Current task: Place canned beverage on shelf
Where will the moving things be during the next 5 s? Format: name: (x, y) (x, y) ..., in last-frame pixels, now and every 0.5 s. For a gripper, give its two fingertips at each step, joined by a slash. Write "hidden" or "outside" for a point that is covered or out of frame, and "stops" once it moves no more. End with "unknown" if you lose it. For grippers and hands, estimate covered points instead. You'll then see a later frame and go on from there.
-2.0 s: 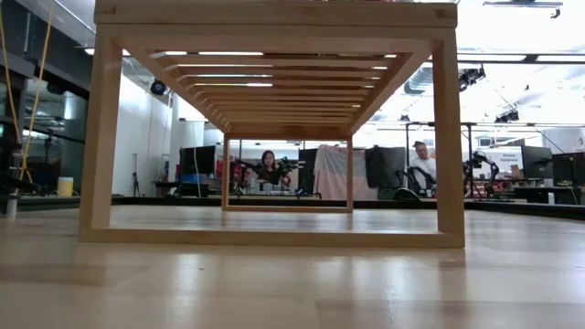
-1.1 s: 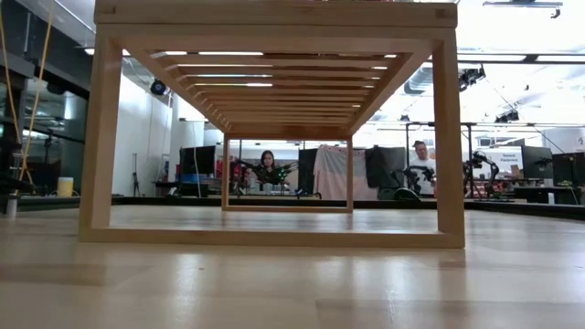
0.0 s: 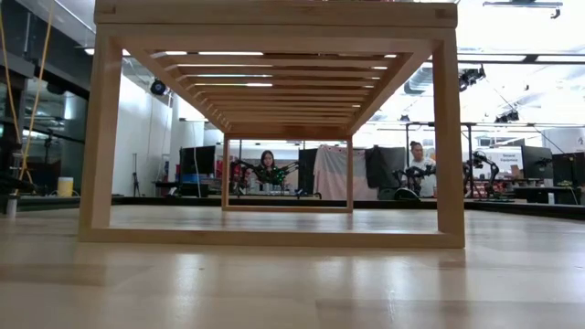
left gripper: outside outside outside outside outside outside (206, 50)/(239, 46) (217, 60)/(249, 56) (229, 72)/(261, 68) (240, 81)/(271, 78) (245, 85)/(276, 82)

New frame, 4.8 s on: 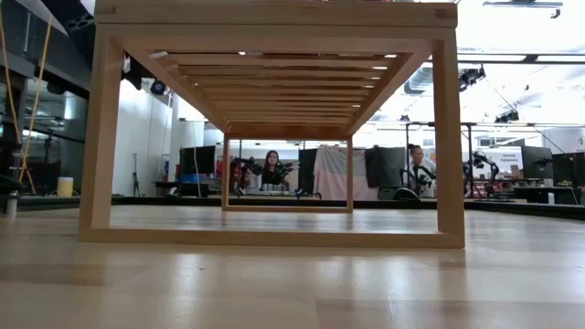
left gripper: (244, 85)/(275, 81) (245, 86)/(276, 82) (243, 86)/(280, 81) (240, 86)/(284, 81) (238, 86)/(287, 80) (236, 85)/(286, 80) (219, 77)/(271, 70) (203, 69)/(256, 60) outside outside outside

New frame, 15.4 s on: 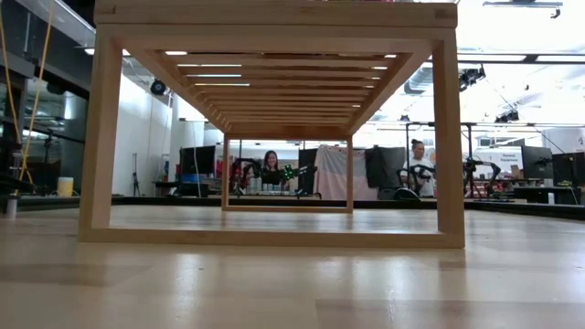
silver beverage can: hidden (255, 169) (259, 174) (265, 183) (272, 191) stops

